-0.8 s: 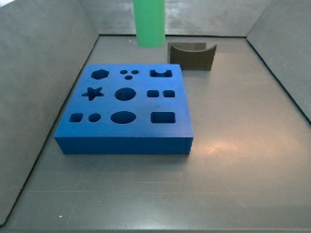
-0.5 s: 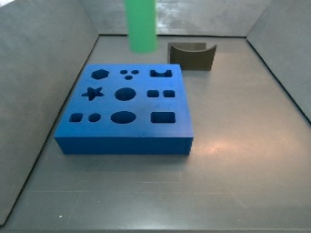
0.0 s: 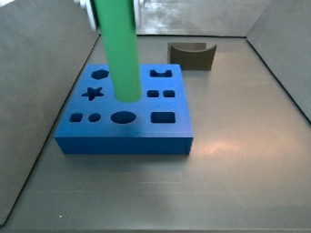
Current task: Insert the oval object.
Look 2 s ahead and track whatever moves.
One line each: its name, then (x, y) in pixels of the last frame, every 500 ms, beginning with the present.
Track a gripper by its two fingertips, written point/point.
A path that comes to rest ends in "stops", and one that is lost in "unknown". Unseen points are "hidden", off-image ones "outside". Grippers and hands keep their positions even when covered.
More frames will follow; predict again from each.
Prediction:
green oval peg: (121, 49) (120, 70) (117, 78) (118, 94) (117, 104)
robot gripper: (96, 30)/(138, 29) (97, 54)/(135, 55) (96, 64)/(133, 66) (98, 80)/(133, 83) (99, 89)/(132, 94)

